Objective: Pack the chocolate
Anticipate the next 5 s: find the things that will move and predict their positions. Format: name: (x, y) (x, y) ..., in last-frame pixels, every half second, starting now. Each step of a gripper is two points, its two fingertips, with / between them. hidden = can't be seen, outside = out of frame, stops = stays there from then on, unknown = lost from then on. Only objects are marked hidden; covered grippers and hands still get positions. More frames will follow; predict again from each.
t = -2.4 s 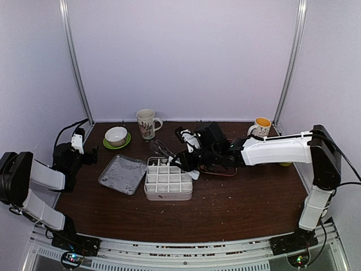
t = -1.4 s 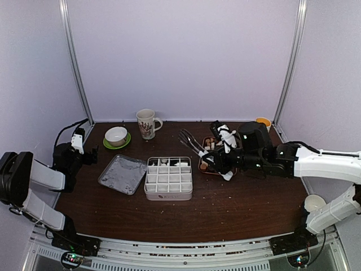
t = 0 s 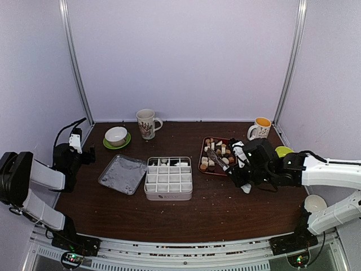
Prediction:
metal tongs with white handle: (228, 170) (229, 169) (232, 172) (237, 175) (237, 175) (240, 177) (241, 177) (240, 173) (238, 170) (236, 167) (236, 164)
robot's right gripper: (227, 172)/(231, 169) (226, 169)/(231, 167) (234, 177)/(239, 175) (236, 178)/(240, 175) (236, 176)/(240, 174) (239, 179)/(243, 177) (238, 177)/(245, 175) (238, 173)/(245, 171) (235, 172)/(242, 170) (233, 167)/(240, 165) (233, 166)/(239, 164)

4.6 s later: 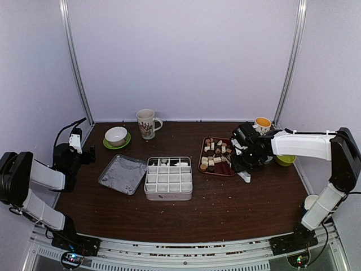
metal tongs with white handle: (235, 167) (236, 163) (233, 159) (226, 159) (221, 160) (214, 164) (209, 169) (207, 172) stops
white chocolate piece: (223, 159) (224, 154) (218, 147) (208, 147) (201, 147) (192, 151) (186, 157) (184, 161) (185, 165) stops
robot's right gripper: (233, 167)/(240, 165) (233, 166)/(239, 164) (233, 159)/(239, 157) (224, 159)/(229, 157) (220, 160)/(225, 158) (212, 166)/(216, 163) (208, 172)/(212, 168) (206, 176)/(210, 172) stops

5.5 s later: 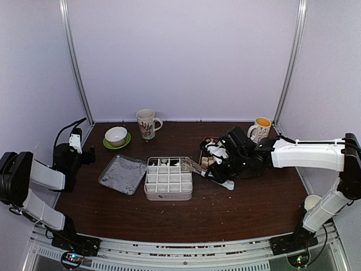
metal tongs with white handle: (206, 174) (206, 171) (206, 168) (210, 166) (219, 166) (231, 167) (236, 169) (238, 172) (240, 175) (237, 173) (224, 171)
robot's right gripper: (205, 176)/(210, 173) (206, 174)/(210, 170) (206, 170)/(211, 167) (209, 168)/(213, 164) (217, 167)/(222, 164) (232, 168)/(237, 165) (235, 172)/(241, 170) (237, 173)/(242, 172) (238, 175)/(244, 173) (237, 175)/(243, 174) (223, 169)/(228, 168)

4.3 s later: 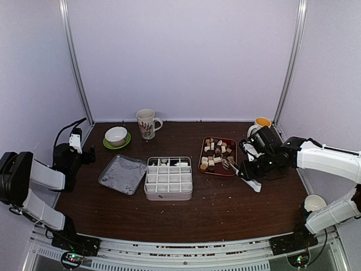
metal tongs with white handle: (241, 174) (231, 171) (210, 171) (207, 173) (216, 172) (230, 170) (241, 170) (240, 175) (235, 162) (233, 162) (232, 163)
robot's right gripper: (239, 175)/(245, 173) (231, 172)/(236, 170) (208, 170)/(213, 168) (206, 175)/(212, 172) (206, 173)/(212, 169) (227, 163)/(234, 160) (239, 174)/(247, 172) (238, 176)/(245, 175) (232, 162)/(239, 160) (230, 161)/(237, 161) (228, 163)/(235, 162)

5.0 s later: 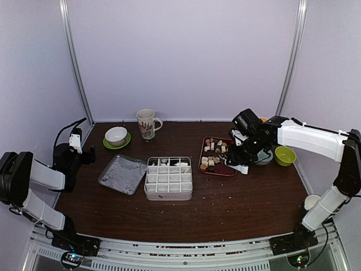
metal tongs with white handle: (232, 163) (229, 162) (228, 164) (216, 153) (201, 152) (202, 155) (209, 158) (216, 156) (226, 149) (234, 151) (240, 154)
robot's right gripper: (227, 163)/(235, 162) (226, 163)/(233, 162) (224, 164)/(232, 164) (213, 151)/(220, 151) (196, 150)/(202, 149) (186, 157)/(190, 157) (194, 168)/(198, 168) (216, 154)/(221, 154) (222, 144)/(226, 143) (231, 155)/(235, 155) (237, 155)/(241, 155)

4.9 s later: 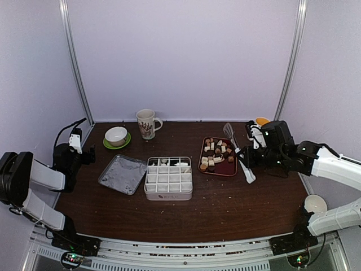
metal tongs with white handle: (240, 153) (240, 156) (240, 158) (236, 165) (233, 171) (231, 170) (229, 169) (228, 168) (227, 167) (229, 162) (231, 158)
robot's right gripper: (238, 155)/(241, 154) (233, 155)/(237, 154) (236, 158)/(240, 157) (237, 166)/(242, 164) (230, 173)/(237, 171) (230, 172)/(237, 169) (228, 171)/(236, 168) (226, 170)/(234, 167) (226, 169)/(233, 167) (228, 160)/(234, 158) (230, 157)/(237, 155)

